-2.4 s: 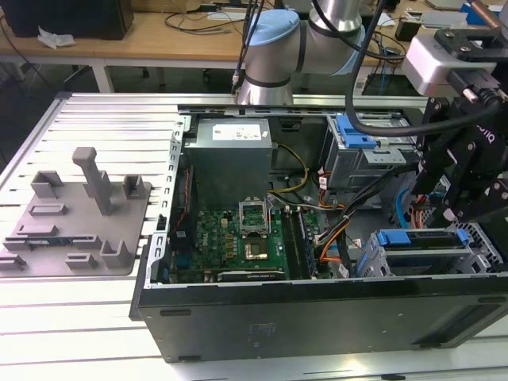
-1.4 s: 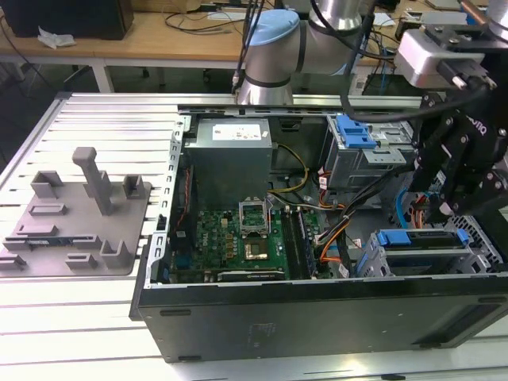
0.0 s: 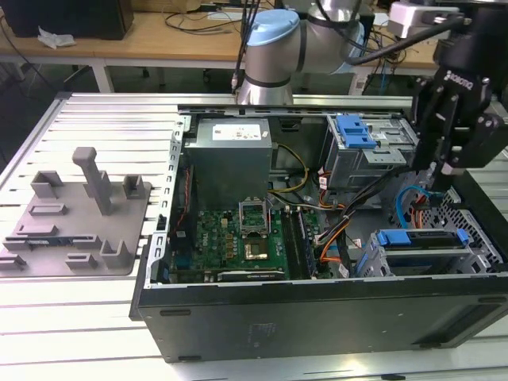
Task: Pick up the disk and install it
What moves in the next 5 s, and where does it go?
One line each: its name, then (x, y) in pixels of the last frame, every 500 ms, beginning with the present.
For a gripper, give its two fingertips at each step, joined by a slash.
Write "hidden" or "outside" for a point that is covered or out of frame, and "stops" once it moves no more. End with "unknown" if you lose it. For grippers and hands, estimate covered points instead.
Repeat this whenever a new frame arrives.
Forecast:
gripper: (420, 165)/(438, 183) (445, 163)/(465, 181) (457, 162)/(477, 180) (457, 163)/(475, 180) (459, 165)/(478, 181) (457, 161)/(475, 175) (449, 151)/(466, 164) (451, 147)/(468, 159) (448, 151)/(461, 163) (448, 159)/(463, 170) (440, 166)/(453, 177)

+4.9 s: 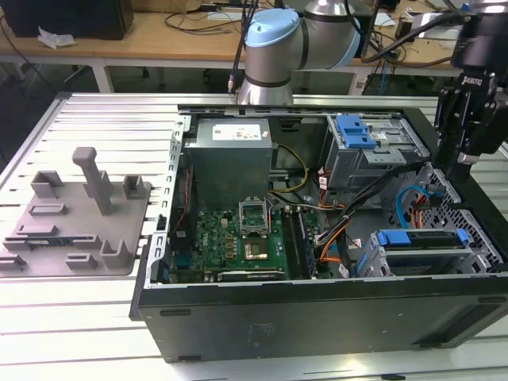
gripper: (441, 166)/(455, 176) (437, 172)/(449, 183) (437, 178)/(444, 185) (435, 180)/(443, 187) (436, 181)/(444, 188) (434, 183)/(442, 189) (435, 184)/(438, 185) (436, 184)/(438, 185) (438, 182)/(440, 184) (442, 190)/(445, 192) (444, 194)/(446, 196)

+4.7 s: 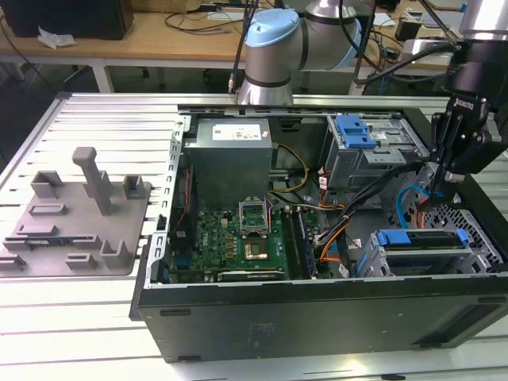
gripper: (444, 192)/(446, 194) (444, 195)/(446, 197) (446, 198)/(448, 201) (446, 199)/(449, 202) (448, 201)/(450, 204) (447, 203)/(449, 206) (445, 205)/(447, 209) stops

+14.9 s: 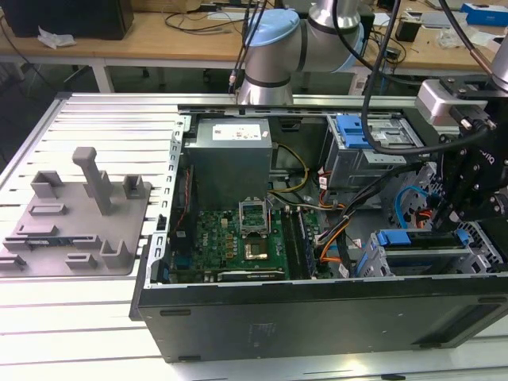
gripper: (444, 218)/(447, 222) (444, 219)/(446, 223) (443, 220)/(445, 225) (443, 221)/(445, 226) (442, 223)/(444, 228) (448, 205)/(456, 218) (452, 197)/(460, 210) (453, 196)/(461, 209) (453, 196)/(461, 209) (453, 196)/(461, 209) (450, 191)/(458, 202)

